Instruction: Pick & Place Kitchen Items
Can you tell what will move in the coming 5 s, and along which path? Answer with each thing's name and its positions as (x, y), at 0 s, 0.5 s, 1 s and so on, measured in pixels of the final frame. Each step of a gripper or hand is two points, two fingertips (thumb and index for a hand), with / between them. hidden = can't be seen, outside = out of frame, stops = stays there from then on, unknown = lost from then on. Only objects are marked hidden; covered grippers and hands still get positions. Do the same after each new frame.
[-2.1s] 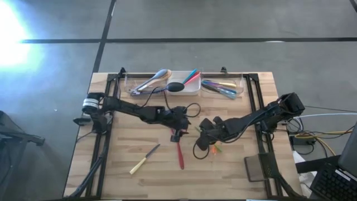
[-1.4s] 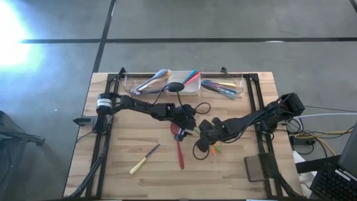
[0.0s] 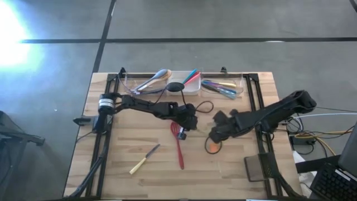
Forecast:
green plastic knife: (208, 133) (201, 90) (194, 68) (198, 79) (196, 92) (196, 94) (195, 94) (197, 85) (200, 72) (198, 72) (193, 74)
human hand: outside outside outside outside outside outside outside outside outside (230, 199)/(231, 189) (221, 198)/(222, 186)
robot's left gripper: (194, 129)/(194, 130) (195, 94)/(195, 95) (184, 74)/(184, 75) (184, 81)/(184, 81) (182, 93)/(182, 94) (181, 95)/(181, 96) (181, 96)/(181, 96) (180, 92)/(180, 96) (171, 94)/(172, 101) (163, 93)/(165, 99) (159, 89)/(161, 96)
robot's right gripper: (218, 125)/(218, 125) (233, 121)/(233, 121) (232, 121)/(232, 121) (221, 103)/(221, 103) (213, 97)/(214, 93) (207, 99)/(208, 93) (208, 94)/(208, 94) (212, 88)/(212, 88) (219, 73)/(219, 72) (209, 68)/(209, 68) (207, 74)/(207, 74)

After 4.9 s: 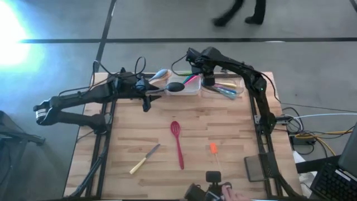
green plastic knife: (194, 73) (189, 78) (189, 75) stops
human hand: (223, 198)/(224, 186) (216, 198)/(217, 185) (213, 195)/(213, 181) (210, 196)/(210, 182) (207, 198)/(207, 185) (207, 199)/(206, 186) outside outside outside outside outside
robot's left gripper: (159, 89)/(161, 97) (159, 89)/(161, 96) (159, 89)/(161, 96) (160, 87)/(162, 95) (160, 87)/(162, 95) (160, 88)/(162, 95) (160, 88)/(162, 95) (160, 88)/(162, 95) (159, 90)/(160, 98) (149, 104)/(151, 111) (142, 131)/(145, 137)
robot's right gripper: (208, 73)/(208, 73) (206, 74)/(206, 74) (204, 70)/(204, 69) (202, 69)/(202, 69) (201, 71)/(200, 70) (199, 71)/(198, 68) (207, 77)/(207, 73) (208, 84)/(209, 82) (208, 100)/(209, 99) (215, 115)/(215, 115) (214, 110)/(214, 110)

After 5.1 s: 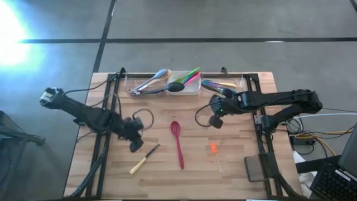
cream-handled knife: (144, 159) (144, 159) (144, 159) (144, 159) (145, 159) (147, 156) (153, 142) (161, 126) (174, 110) (188, 98) (195, 98)
robot's left gripper: (141, 136)/(144, 142) (140, 150)/(144, 156) (137, 159)/(141, 165) (138, 164)/(141, 170) (135, 161)/(139, 167) (137, 159)/(138, 160) (143, 149)/(144, 150) (156, 136)/(157, 137) (171, 112)/(171, 114) (184, 102)/(185, 104) (192, 102)/(192, 104)
robot's right gripper: (212, 109)/(213, 109) (212, 104)/(212, 104) (210, 103)/(210, 103) (209, 103)/(209, 103) (209, 103)/(209, 103) (208, 103)/(208, 103) (208, 103)/(208, 103) (208, 106)/(208, 106) (203, 108)/(203, 108) (202, 102)/(202, 101) (201, 103)/(203, 98)

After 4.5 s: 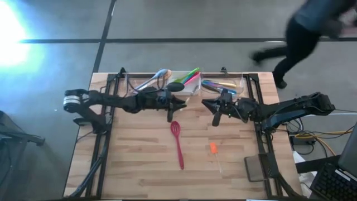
cream-handled knife: (189, 98) (195, 98) (201, 98) (206, 99) (209, 99) (213, 94) (215, 85) (217, 76) (218, 76) (218, 81) (218, 84)
robot's left gripper: (186, 103)/(186, 105) (193, 102)/(193, 104) (198, 104)/(197, 106) (206, 106)/(205, 108) (206, 105)/(205, 108) (199, 100)/(197, 109) (178, 93)/(179, 102) (172, 92)/(172, 102) stops
robot's right gripper: (202, 101)/(202, 101) (201, 103)/(203, 98) (200, 103)/(202, 97) (200, 103)/(202, 98) (201, 101)/(201, 100) (210, 91)/(210, 90) (221, 79)/(222, 78) (221, 78)/(221, 78) (221, 85)/(222, 84) (224, 87)/(224, 86) (223, 87)/(224, 85)

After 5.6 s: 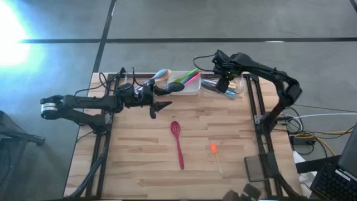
red slotted spoon: (178, 144) (178, 144) (178, 144) (178, 144) (178, 144) (178, 144) (180, 144) (184, 142) (190, 126) (188, 98) (184, 86)
robot's left gripper: (172, 93)/(172, 102) (171, 96)/(172, 104) (169, 113)/(171, 119) (173, 126)/(170, 136) (179, 132)/(173, 139) (180, 137)/(173, 143) (178, 138)/(174, 141) (180, 138)/(179, 139) (187, 128)/(187, 130) (189, 101)/(189, 102) (184, 88)/(185, 89)
robot's right gripper: (223, 83)/(226, 79) (218, 97)/(220, 93) (219, 112)/(220, 108) (219, 113)/(220, 110) (219, 114)/(220, 110) (219, 114)/(220, 110) (219, 113)/(220, 110) (218, 113)/(219, 111) (216, 117)/(217, 114) (209, 118)/(210, 114) (199, 107)/(201, 102)

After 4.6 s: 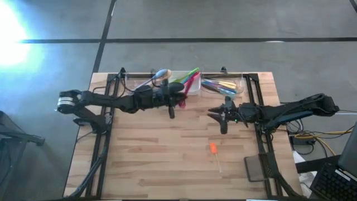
red slotted spoon: (186, 92) (183, 85) (183, 85) (183, 88) (191, 88) (207, 88) (213, 96) (206, 103) (202, 105) stops
robot's left gripper: (187, 96)/(188, 97) (184, 87)/(185, 88) (184, 87)/(185, 89) (186, 90)/(186, 91) (186, 90)/(186, 92) (184, 91)/(187, 99) (181, 94)/(183, 103) (178, 93)/(178, 102) (185, 99)/(184, 108) (185, 101)/(184, 110) (188, 104)/(187, 112)
robot's right gripper: (207, 115)/(208, 111) (195, 107)/(198, 101) (181, 103)/(187, 95) (175, 98)/(179, 92) (183, 95)/(184, 94) (214, 88)/(214, 87) (230, 94)/(230, 93) (226, 99)/(226, 98) (220, 98)/(220, 97) stops

